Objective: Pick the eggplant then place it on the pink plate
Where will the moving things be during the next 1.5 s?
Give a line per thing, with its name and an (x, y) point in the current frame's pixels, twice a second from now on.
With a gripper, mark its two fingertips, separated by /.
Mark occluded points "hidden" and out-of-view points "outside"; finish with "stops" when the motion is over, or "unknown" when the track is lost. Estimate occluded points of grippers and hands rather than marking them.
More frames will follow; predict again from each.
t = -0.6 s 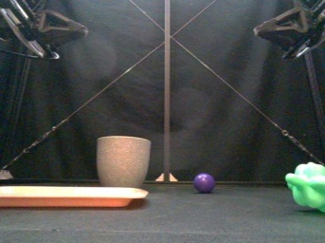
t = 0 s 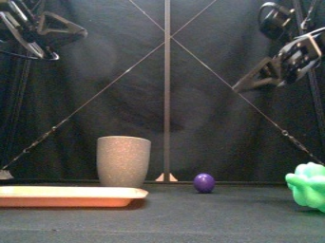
robot's right gripper: (239, 84)/(237, 87) (223, 129)/(218, 133) (210, 166)/(207, 165) (206, 177)/(203, 174)

